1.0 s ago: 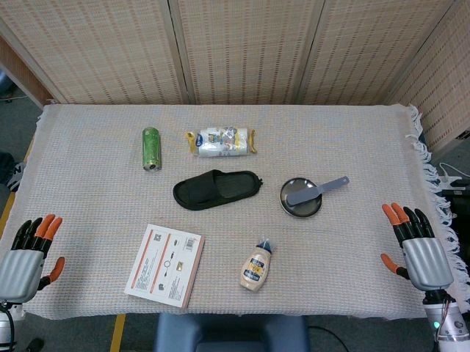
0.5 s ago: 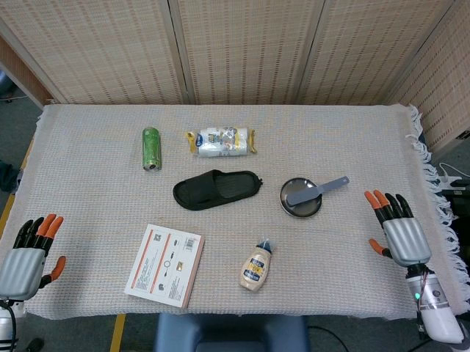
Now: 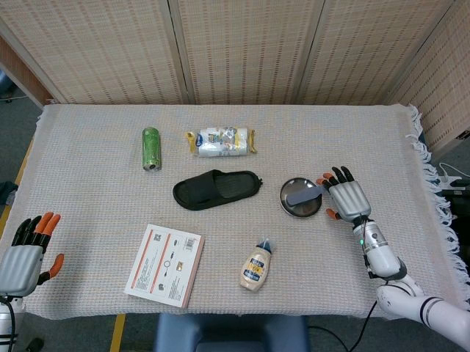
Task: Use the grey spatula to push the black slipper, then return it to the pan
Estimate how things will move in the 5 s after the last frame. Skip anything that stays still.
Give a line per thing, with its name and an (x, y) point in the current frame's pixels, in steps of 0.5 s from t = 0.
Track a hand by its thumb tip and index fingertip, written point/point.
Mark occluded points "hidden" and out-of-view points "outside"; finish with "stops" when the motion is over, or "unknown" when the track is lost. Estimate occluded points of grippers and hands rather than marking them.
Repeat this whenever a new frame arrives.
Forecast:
grey spatula: (316, 191) (316, 191) (316, 191) (319, 193) (322, 195) (316, 189) (291, 181) (263, 180) (259, 184) (255, 185) (263, 184)
left robot hand: (62, 254)/(59, 215) (60, 254)/(57, 215) (58, 254)/(54, 214) (57, 254)/(53, 214) (57, 254)/(53, 214) (57, 254)/(53, 215) (56, 254)/(52, 215) (54, 254)/(49, 214) stops
right robot hand: (328, 210)/(317, 181) (308, 207)/(299, 180) (304, 202)/(299, 185) (305, 202)/(301, 184) (306, 201)/(302, 185) (299, 196)/(295, 179) (274, 189)/(268, 174) (245, 187)/(238, 175) (239, 191)/(233, 178) (235, 192)/(229, 179) (242, 190)/(236, 178)

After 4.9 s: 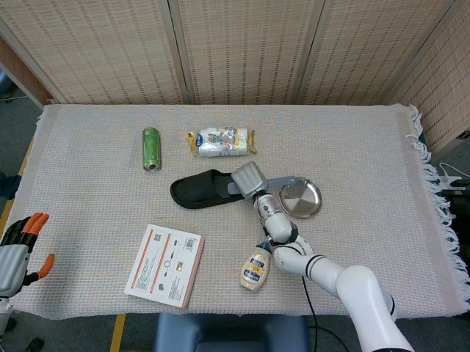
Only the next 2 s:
grey spatula: (261, 184) (272, 182) (306, 186) (325, 196) (323, 190)
left robot hand: (52, 254)/(48, 215) (52, 256)/(48, 215) (57, 255)/(54, 216) (62, 256)/(59, 217) (63, 259)/(61, 219)
right robot hand: (239, 191)/(234, 178) (251, 188)/(245, 176) (285, 192)/(278, 179) (305, 201)/(299, 187) (305, 198)/(297, 177)

